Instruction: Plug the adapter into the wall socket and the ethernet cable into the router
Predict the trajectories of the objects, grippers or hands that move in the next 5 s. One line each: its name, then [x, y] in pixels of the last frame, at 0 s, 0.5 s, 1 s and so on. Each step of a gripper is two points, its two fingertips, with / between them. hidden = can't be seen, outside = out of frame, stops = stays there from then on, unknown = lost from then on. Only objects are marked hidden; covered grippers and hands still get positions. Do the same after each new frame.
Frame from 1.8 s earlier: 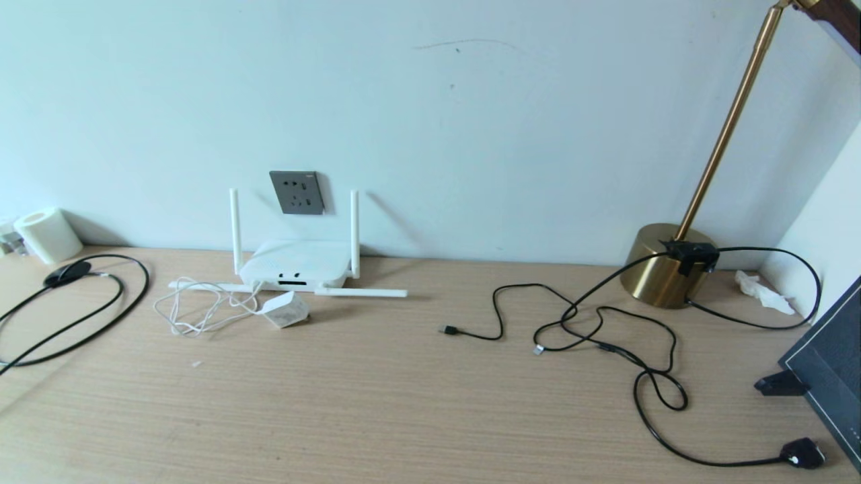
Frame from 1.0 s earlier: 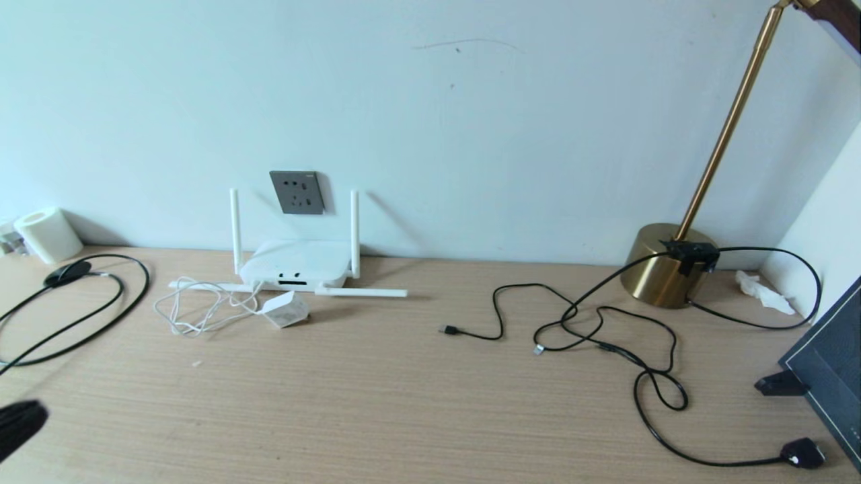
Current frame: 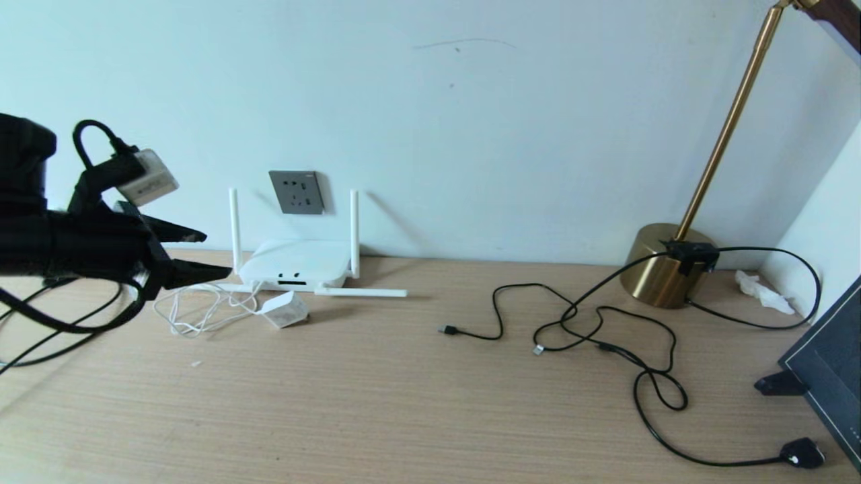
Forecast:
white power adapter: [285, 309] [285, 309] [285, 309] [285, 309] [285, 309] [285, 309] [285, 309] [285, 309] [283, 317] [276, 306] [267, 291]
robot's left gripper: [198, 239]/[224, 271] [239, 268]/[239, 323] [270, 260]/[259, 317] [294, 278]/[283, 331] [292, 281]/[281, 334] [293, 285]/[282, 338] [295, 292]/[282, 345] [296, 295]/[284, 348] [293, 309]/[287, 334] [291, 313]/[288, 327] [275, 292]/[273, 306]

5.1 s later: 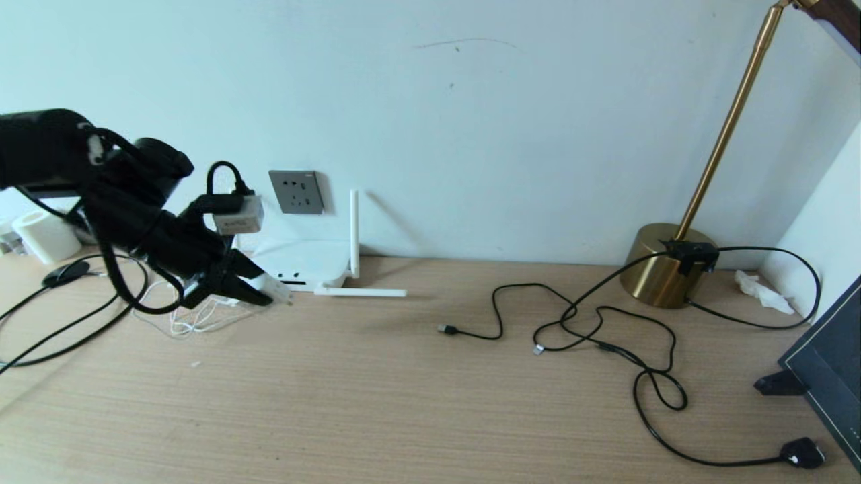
white power adapter: [266, 289] [158, 249] [70, 234] [153, 238] [249, 245] [246, 225] [245, 219] [254, 230] [264, 217] [273, 200] [285, 197]
robot's left gripper: [271, 285]/[270, 299] [166, 237]/[170, 249] [84, 223]/[89, 223] [165, 231]/[170, 221] [251, 239]/[264, 232] [259, 208]/[274, 207] [221, 203]/[238, 205] [245, 226]/[261, 227] [255, 210]/[270, 211] [268, 194]/[283, 195] [279, 194]/[293, 196]

